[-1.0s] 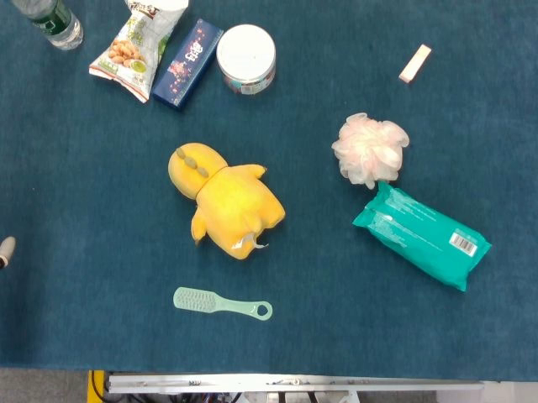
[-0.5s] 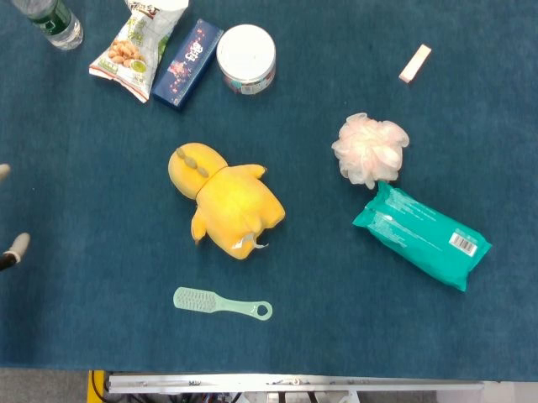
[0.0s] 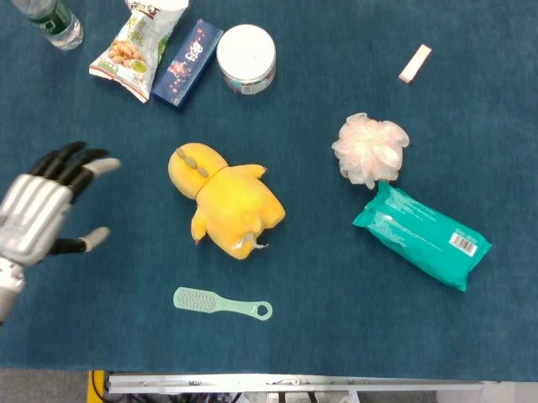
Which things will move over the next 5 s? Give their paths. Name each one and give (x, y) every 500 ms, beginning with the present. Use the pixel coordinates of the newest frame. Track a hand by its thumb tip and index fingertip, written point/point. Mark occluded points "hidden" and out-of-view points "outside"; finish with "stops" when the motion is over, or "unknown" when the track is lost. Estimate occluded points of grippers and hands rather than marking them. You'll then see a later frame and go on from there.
five-fingered robot hand: (107, 231)/(118, 163) (201, 251)/(218, 165) (225, 276)/(251, 194) (250, 285)/(282, 205) (270, 284)/(304, 205) (278, 290)/(314, 213) (260, 287)/(293, 210) (258, 290)/(292, 213) (258, 291)/(289, 214) (249, 275)/(273, 196) (252, 273)/(275, 191)

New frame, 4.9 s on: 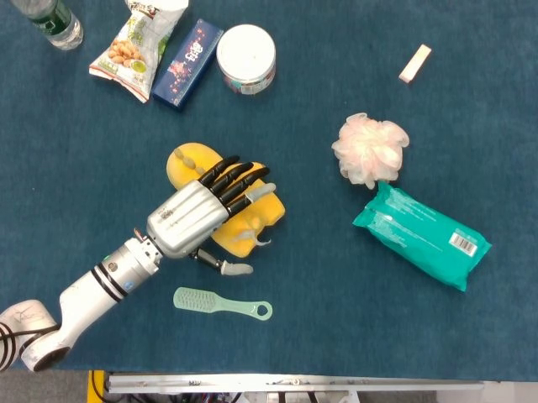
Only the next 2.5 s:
five-fingered robot hand: (251, 269)/(274, 186) (254, 289)/(281, 209) (243, 264)/(263, 180) (166, 222)/(171, 133) (88, 204)/(71, 112) (40, 215)/(4, 123)

